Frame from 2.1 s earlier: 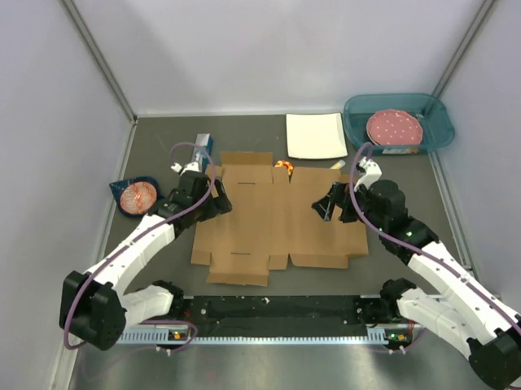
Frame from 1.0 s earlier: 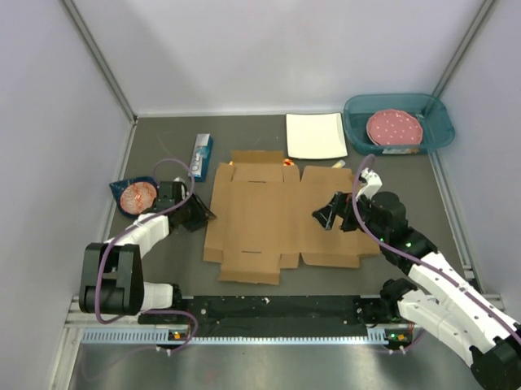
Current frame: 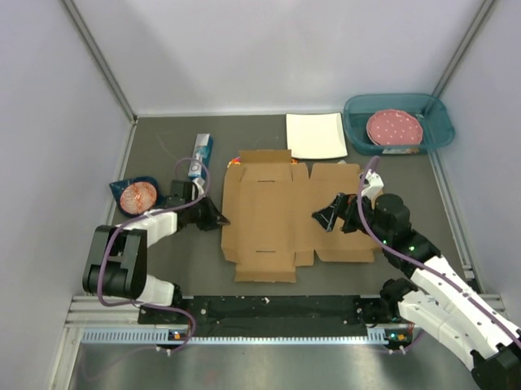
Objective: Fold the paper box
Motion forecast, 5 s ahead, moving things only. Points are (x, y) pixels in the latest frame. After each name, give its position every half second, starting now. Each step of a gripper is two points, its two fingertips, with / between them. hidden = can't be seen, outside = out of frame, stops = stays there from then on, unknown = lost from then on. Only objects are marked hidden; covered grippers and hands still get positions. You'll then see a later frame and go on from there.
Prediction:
brown cardboard box blank: (297, 214) (303, 196) (316, 174) (317, 186) (316, 197) (315, 207) (314, 210) (316, 213) (306, 203) (277, 171) (293, 195)
robot's left gripper: (229, 222)/(229, 222) (234, 189)/(234, 189) (258, 165)/(258, 165) (262, 154)/(262, 154) (249, 153)/(260, 149) (230, 220)/(250, 205) (233, 251)/(252, 230) (249, 241)/(252, 239) (233, 192)/(233, 192) (242, 158)/(242, 158) (240, 161)/(240, 161)
robot's right gripper: (314, 213)/(335, 211) (319, 198)/(341, 194) (353, 187)/(375, 176) (352, 211)/(370, 190) (345, 215)/(365, 196) (336, 212)/(356, 199) (332, 212)/(351, 201) (333, 213)/(352, 201) (343, 206)/(363, 193) (350, 205)/(370, 189) (361, 215)/(380, 195)

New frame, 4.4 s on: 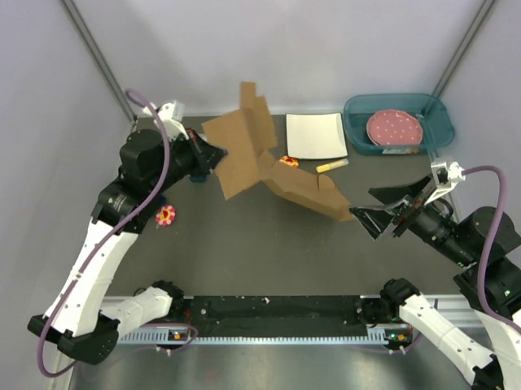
brown cardboard box blank: (272, 164) (289, 188) (306, 213) (310, 226) (305, 231) (305, 231) (305, 231) (302, 234) (287, 237) (282, 237) (282, 237)
robot's left gripper: (226, 151)/(226, 151) (243, 162)/(243, 162) (248, 166)/(248, 166) (250, 158)/(250, 158) (245, 176)/(251, 175) (225, 192)/(241, 192) (237, 243)/(252, 242) (249, 248)/(249, 248) (232, 247)/(232, 247) (215, 216)/(241, 215) (201, 186)/(222, 179)
robot's right gripper: (349, 203)/(370, 188) (359, 212)/(378, 193) (357, 223)/(375, 205) (346, 222)/(367, 209) (340, 223)/(362, 212) (334, 225)/(355, 214) (328, 225)/(348, 216) (327, 225)/(347, 217) (326, 228)/(346, 220) (323, 221)/(344, 214) (312, 200)/(334, 197)

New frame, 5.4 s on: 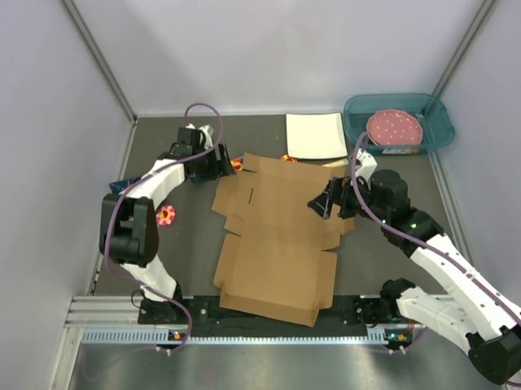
brown cardboard box blank: (282, 237) (282, 237) (284, 239) (287, 240) (289, 241) (296, 247) (297, 248) (297, 250) (297, 250) (292, 252) (276, 255)
robot's left gripper: (215, 177)/(234, 173) (220, 182)/(229, 180) (238, 195)/(238, 195) (238, 195)/(238, 195) (231, 200)/(231, 200) (236, 206)/(236, 206) (237, 206)/(237, 206) (237, 206)/(237, 206) (237, 206)/(237, 206) (238, 205)/(238, 205) (226, 201)/(241, 204)
robot's right gripper: (309, 203)/(331, 199) (307, 204)/(329, 200) (307, 201)/(329, 197) (308, 188)/(332, 184) (303, 169)/(329, 160) (288, 176)/(311, 160) (284, 177)/(299, 161) (285, 175)/(290, 170) (279, 182)/(286, 174) (280, 178)/(282, 175) (280, 179)/(280, 179)

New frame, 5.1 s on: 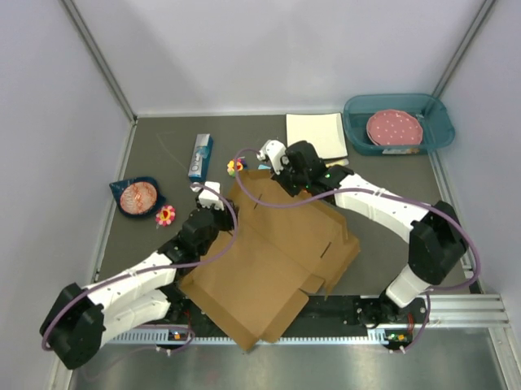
brown cardboard box blank: (270, 256) (274, 260) (275, 262) (275, 262) (276, 263) (283, 267) (283, 268) (282, 269) (281, 271) (283, 270) (288, 263)
robot's left gripper: (222, 204)/(237, 206) (220, 214)/(234, 214) (222, 234)/(236, 233) (227, 234)/(235, 234) (239, 229)/(243, 229) (256, 243)/(260, 245) (252, 240)/(264, 244) (239, 196)/(251, 198) (251, 178)/(256, 178) (261, 195)/(262, 195) (222, 187)/(237, 186)
robot's right gripper: (281, 183)/(281, 183) (284, 187)/(284, 187) (283, 189)/(283, 189) (283, 189)/(283, 189) (282, 190)/(282, 190) (282, 192)/(282, 191) (283, 193)/(283, 193) (283, 193)/(283, 193) (282, 195)/(282, 195) (285, 196)/(285, 196) (288, 183)/(288, 182)

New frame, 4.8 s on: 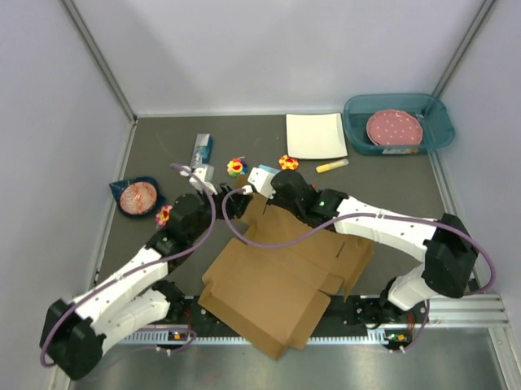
brown cardboard box blank: (286, 264) (292, 261) (295, 260) (295, 260) (295, 258) (296, 258) (298, 258) (300, 259) (302, 261) (303, 264) (305, 265)
robot's left gripper: (237, 194)/(250, 194) (221, 198)/(235, 197) (230, 206)/(240, 205) (247, 245)/(247, 245) (239, 245)/(239, 245) (235, 233)/(238, 233) (232, 206)/(245, 204) (238, 201)/(250, 200) (257, 204)/(257, 204) (260, 212)/(260, 212) (269, 223)/(269, 223)
robot's right gripper: (286, 188)/(286, 188) (293, 187)/(293, 187) (296, 187)/(296, 187) (297, 187)/(297, 187) (298, 187)/(298, 187) (299, 187)/(300, 187) (296, 187)/(296, 187) (296, 186)/(296, 186) (301, 187)/(301, 187) (304, 191)/(304, 191) (308, 191)/(308, 191)

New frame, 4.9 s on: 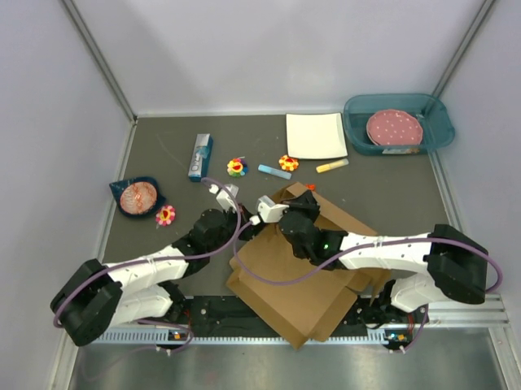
robot's left gripper: (269, 222)/(269, 222) (272, 225)/(272, 225) (263, 249)/(268, 249) (247, 227)/(255, 227) (272, 216)/(275, 215) (271, 225)/(276, 225) (271, 211)/(281, 213) (266, 222)/(281, 228) (265, 216)/(279, 225) (276, 212)/(291, 223) (288, 213)/(291, 215)
robot's right gripper: (308, 190)/(308, 190) (309, 194)/(309, 194) (308, 199)/(308, 199) (308, 200)/(308, 200) stops

